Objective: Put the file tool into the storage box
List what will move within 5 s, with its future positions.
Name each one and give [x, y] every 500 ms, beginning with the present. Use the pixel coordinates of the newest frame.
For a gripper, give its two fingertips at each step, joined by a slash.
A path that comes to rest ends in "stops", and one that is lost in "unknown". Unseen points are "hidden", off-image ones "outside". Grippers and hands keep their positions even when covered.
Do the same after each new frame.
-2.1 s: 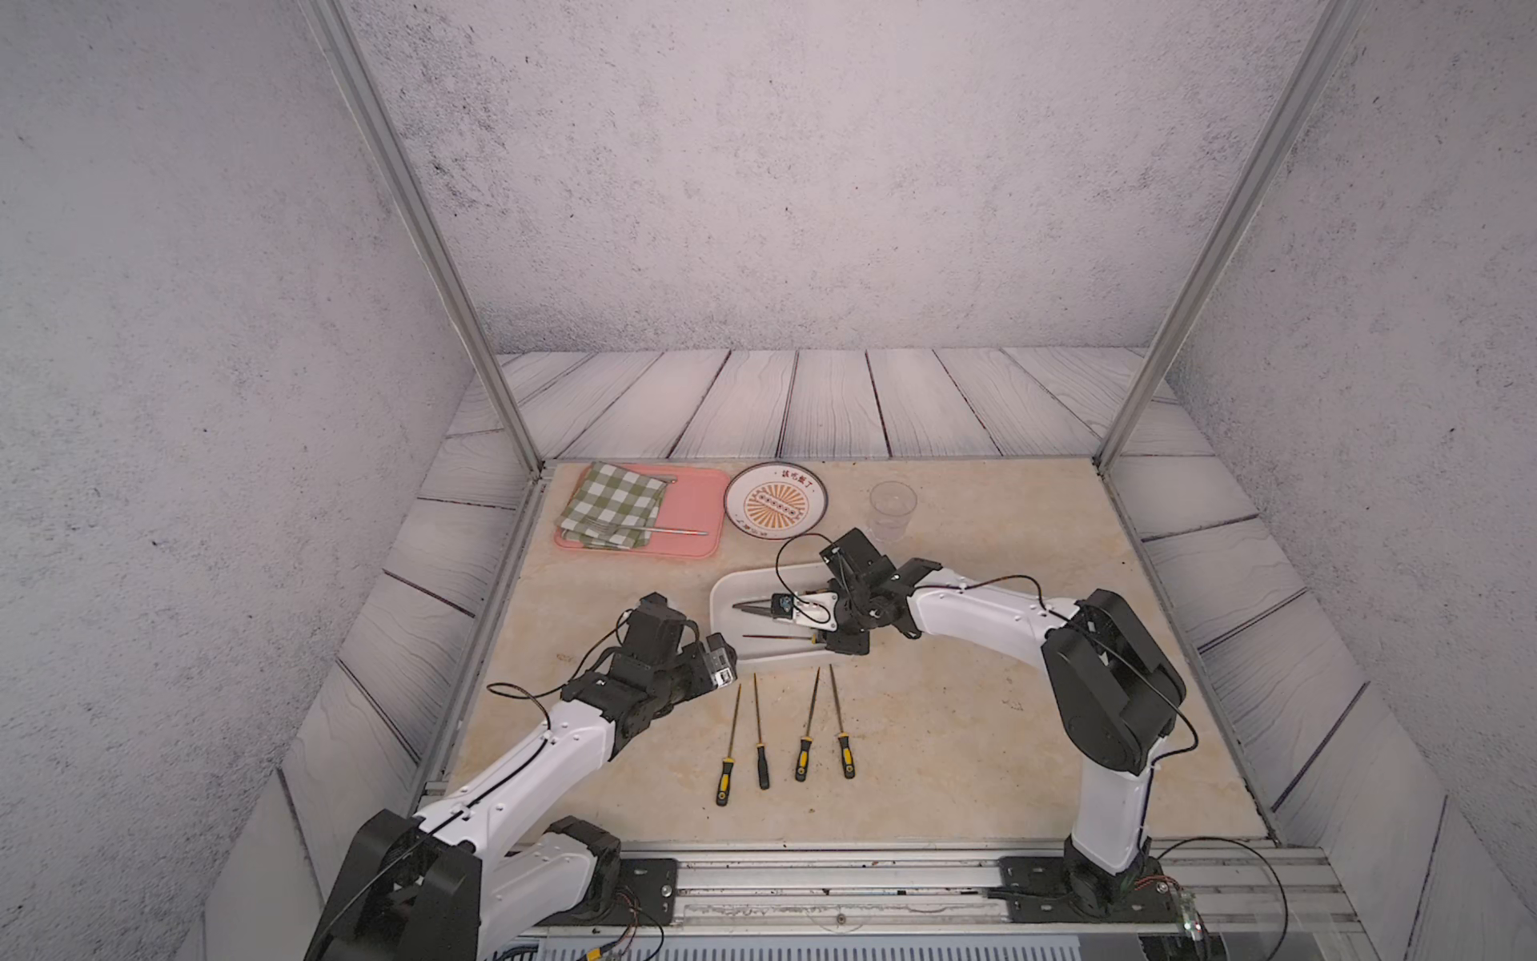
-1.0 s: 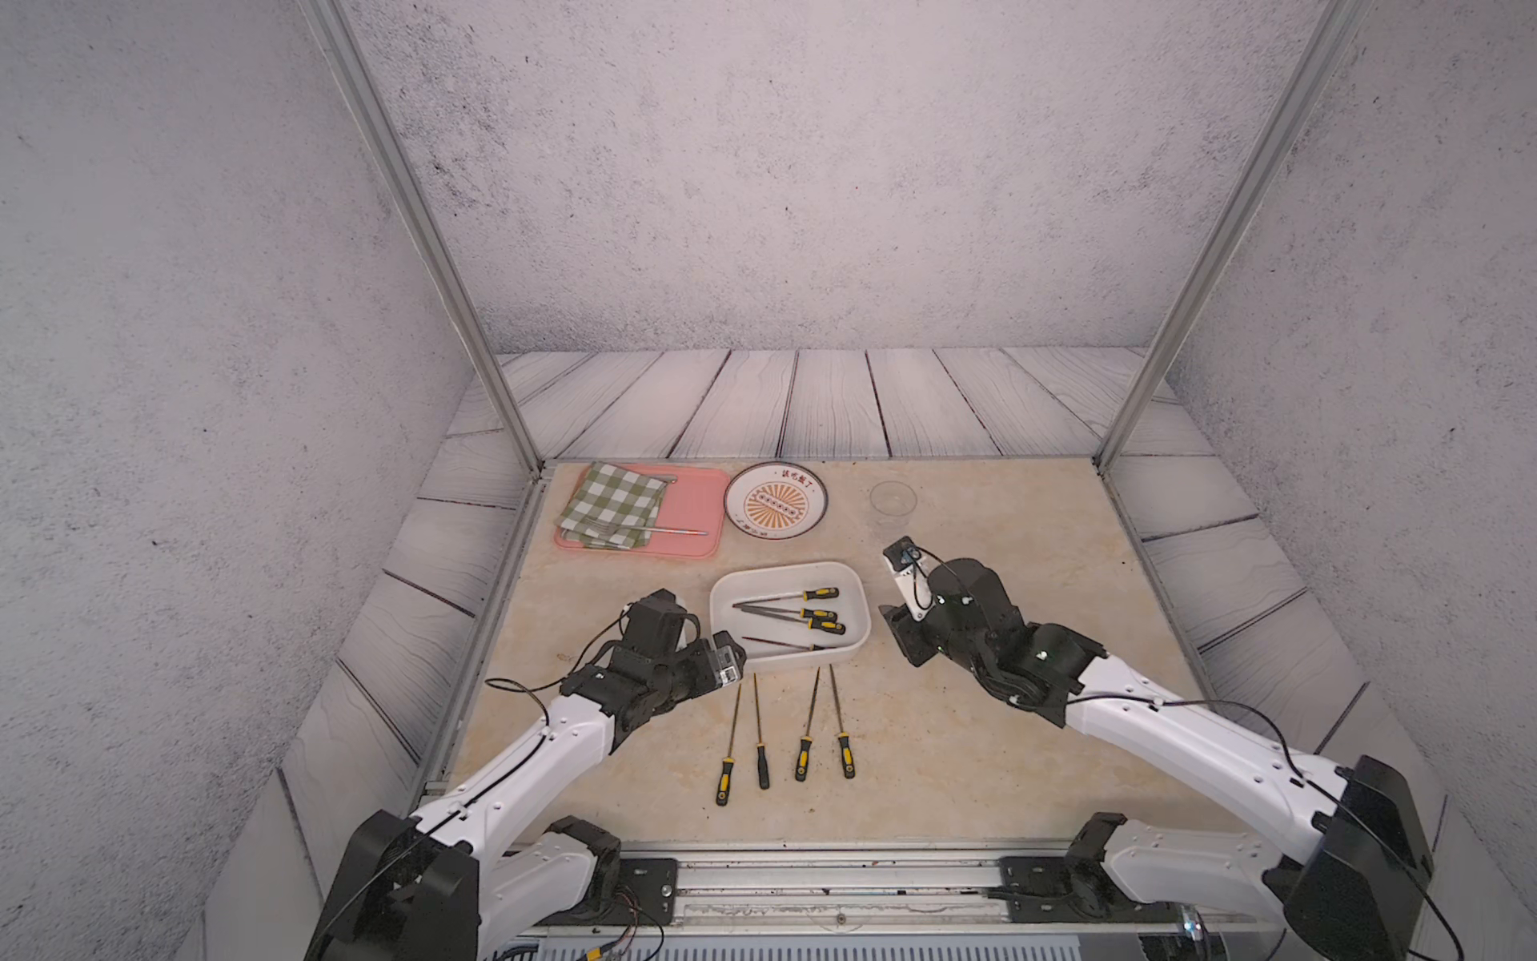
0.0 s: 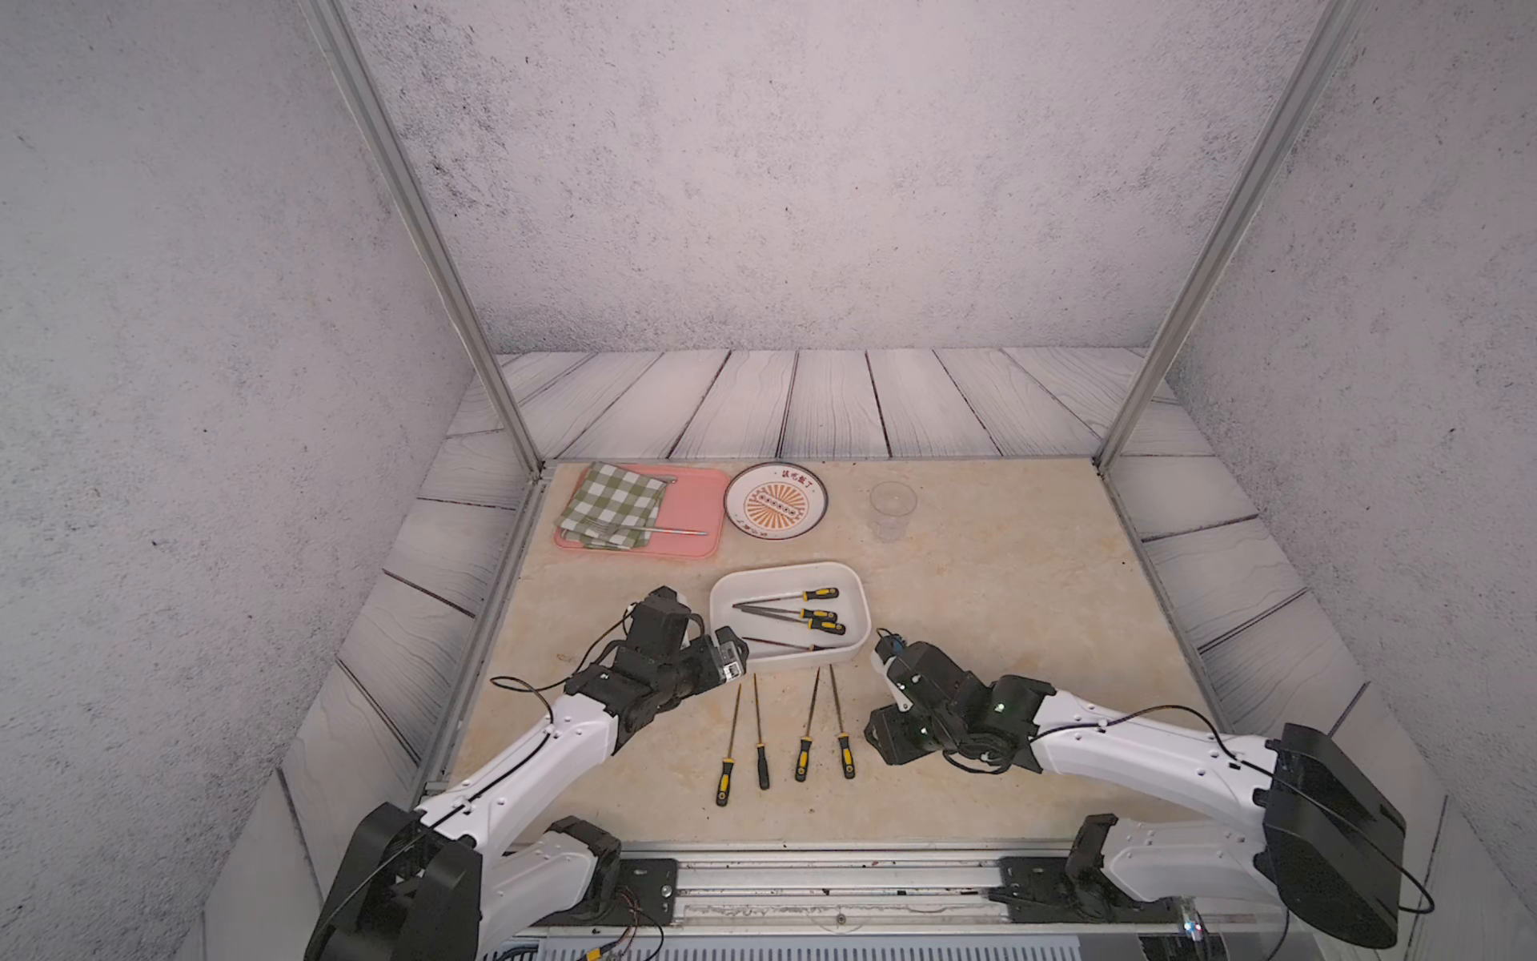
file with black and yellow handle: [843, 733] [843, 733] [843, 733] hidden hidden [857, 718] [844, 691] [805, 653] [788, 627] [794, 638] [800, 637]
robot's right gripper: [867, 735]/[894, 726] [838, 748]/[865, 735] [836, 756]/[862, 743] [833, 757]/[854, 745] [839, 757]/[850, 751] [865, 755]/[873, 750] [870, 727]/[877, 718] [840, 659]/[843, 650] [817, 640]/[818, 631] [820, 645]/[820, 636] [815, 644]/[816, 622]

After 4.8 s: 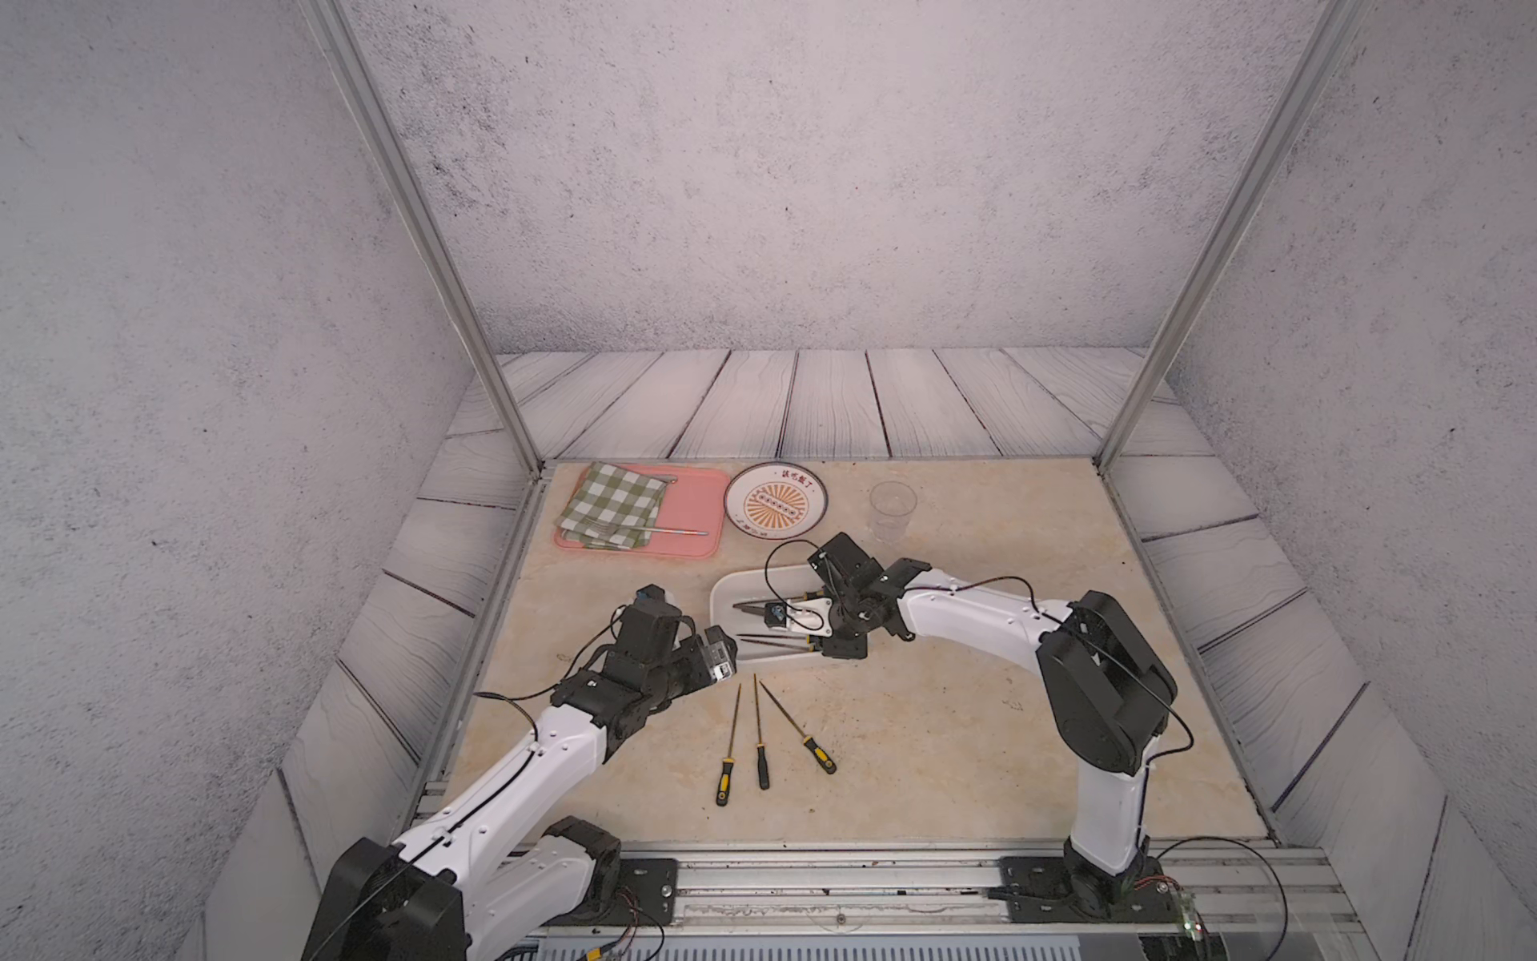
file with black and yellow handle: [802, 733] [802, 733] [802, 733] [802, 733] [800, 736] [804, 729] [809, 682] [794, 623] stops
robot's right gripper: [819, 645]/[819, 625] [810, 620]/[817, 595] [847, 680]/[865, 665] [823, 760]/[842, 739] [805, 765]/[822, 743] [828, 759]/[834, 750] [848, 709]/[853, 699] [838, 616]/[841, 606] [823, 626]/[824, 617] [820, 636]/[821, 627] [817, 643]/[819, 619]

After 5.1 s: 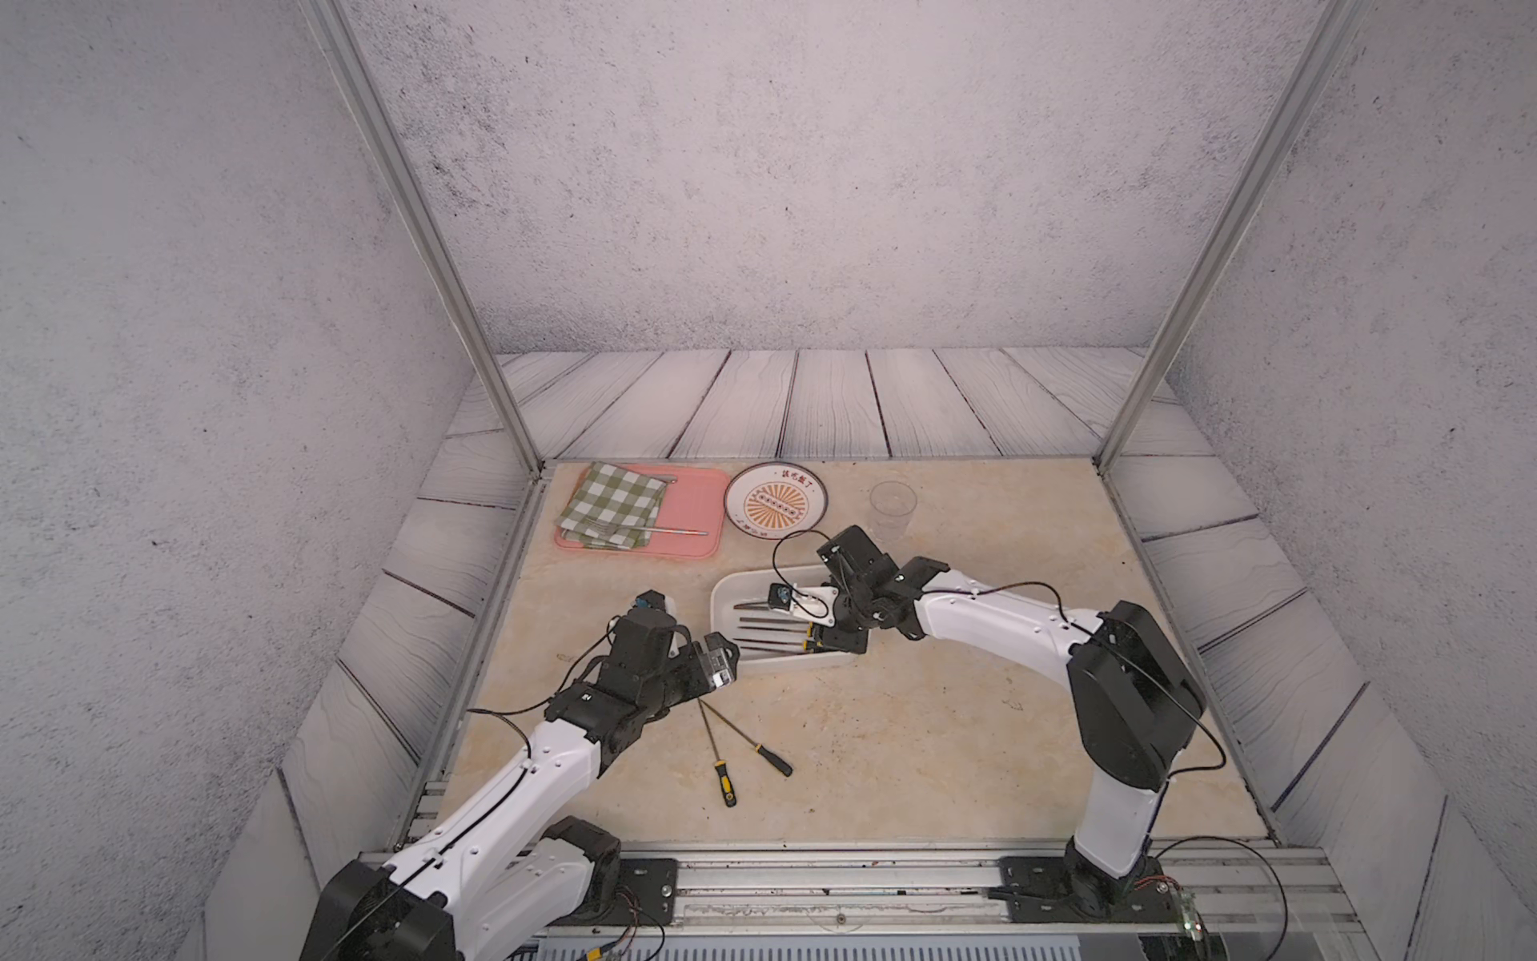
file with black handle: [752, 742] [752, 742] [752, 742] [752, 742] [752, 740] [761, 721] [783, 637] [797, 619] stops
robot's left gripper: [687, 672]/[736, 651] [681, 674]/[730, 651] [658, 673]/[709, 648] [651, 679]/[702, 652] [653, 683]/[704, 657] [645, 671]/[696, 644] [649, 672]/[700, 645] stops
robot's right gripper: [817, 635]/[820, 611] [840, 640]/[854, 619] [798, 756]/[812, 735] [763, 768]/[778, 744] [769, 770]/[779, 753] [793, 749]/[797, 739] [814, 670]/[817, 660] [832, 618]/[833, 609] [822, 632]/[822, 623] [820, 645]/[820, 628] [817, 620]/[824, 600]

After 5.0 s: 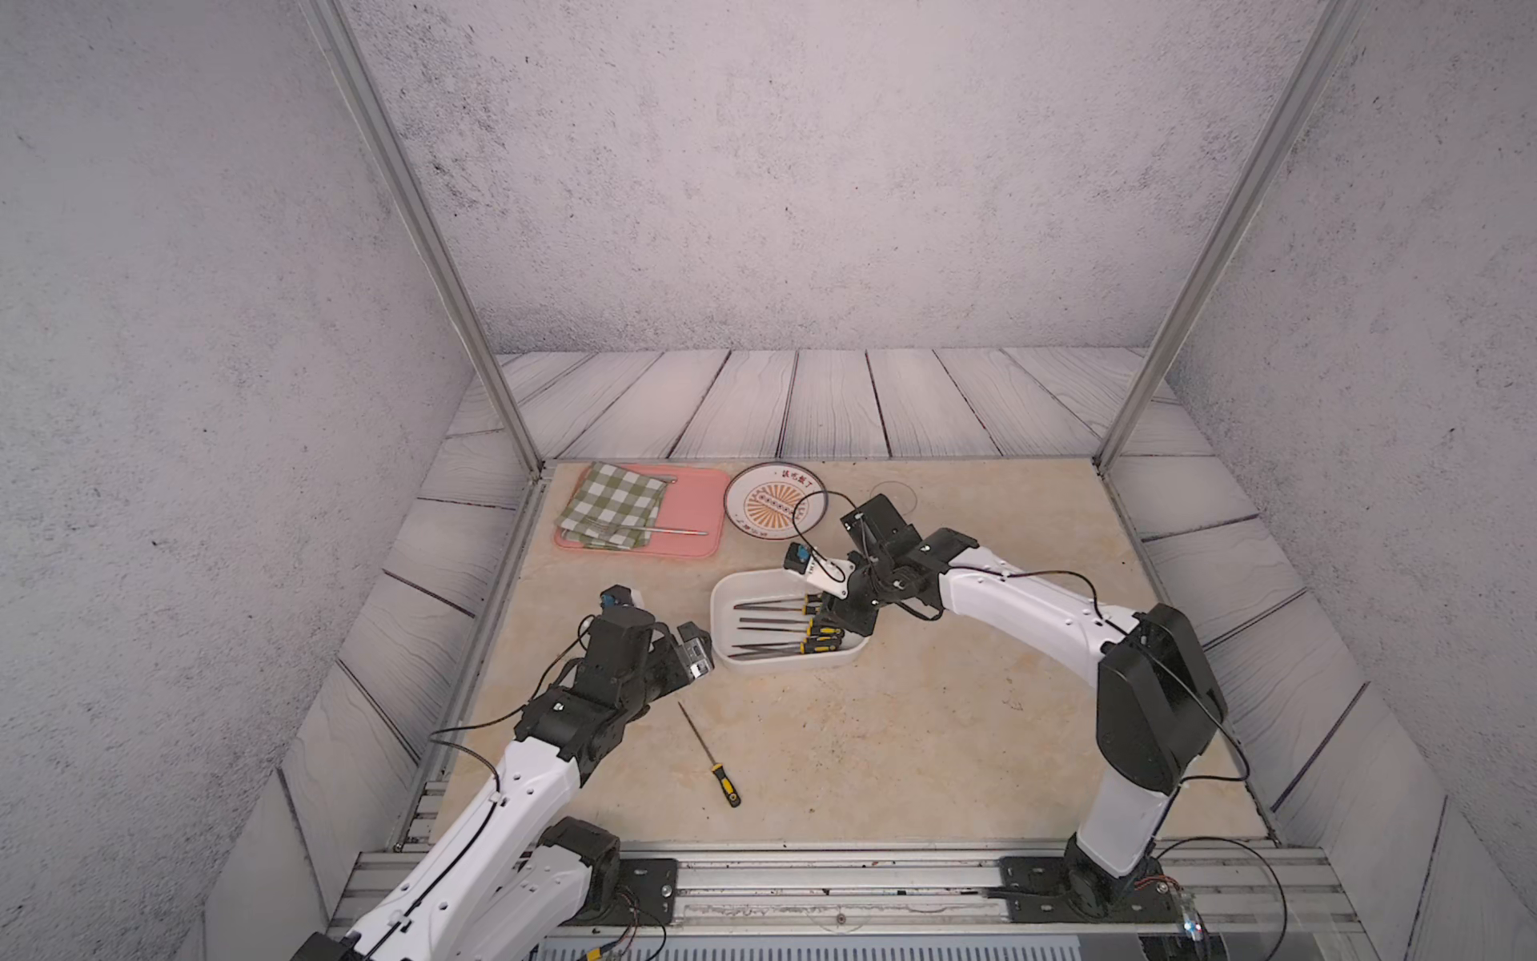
file with black and yellow handle: [713, 762] [713, 762] [713, 762] [713, 762] hidden [740, 733] [771, 650] [792, 623] [798, 624] [793, 634] [790, 646]
robot's left gripper: [656, 665]/[707, 639] [632, 660]/[682, 629] [602, 670]/[648, 631] [607, 679]/[651, 640] [610, 679]/[654, 640] [608, 677]/[652, 638] [613, 669]/[656, 631] [623, 668]/[665, 631] [636, 664]/[676, 628] [641, 653]/[680, 617] [642, 653]/[681, 617]
robot's right gripper: [817, 620]/[824, 600] [801, 700]/[820, 683] [727, 775]/[750, 757] [713, 775]/[737, 757] [715, 786]/[731, 771] [751, 759]/[757, 751] [790, 674]/[794, 665] [814, 629]/[816, 619] [820, 640]/[821, 631] [818, 643]/[818, 634] [815, 653]/[815, 636]

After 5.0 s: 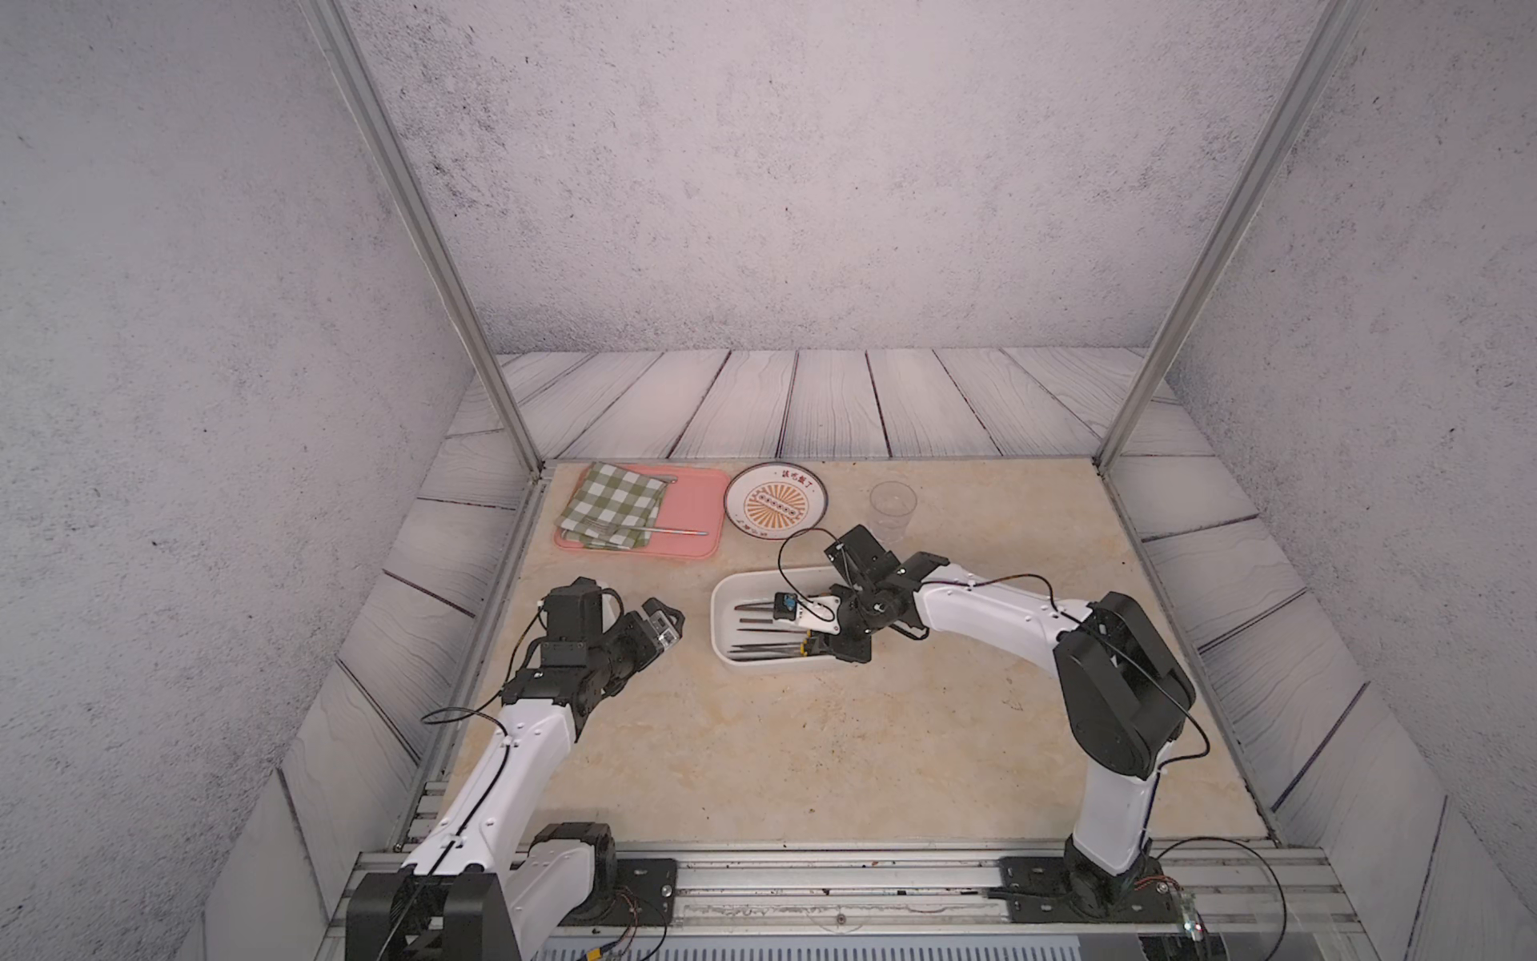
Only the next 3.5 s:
robot's left gripper: [642, 653]/[681, 617] [638, 643]/[682, 612] [613, 600]/[667, 584] [584, 581]/[642, 571] [566, 589]/[625, 577] [587, 591]/[643, 586] stops
robot's right gripper: [815, 653]/[815, 636] [809, 642]/[823, 584] [892, 554]/[951, 525] [1022, 571]/[1090, 573] [1027, 578]/[1093, 582] [1009, 591]/[1074, 591] stops

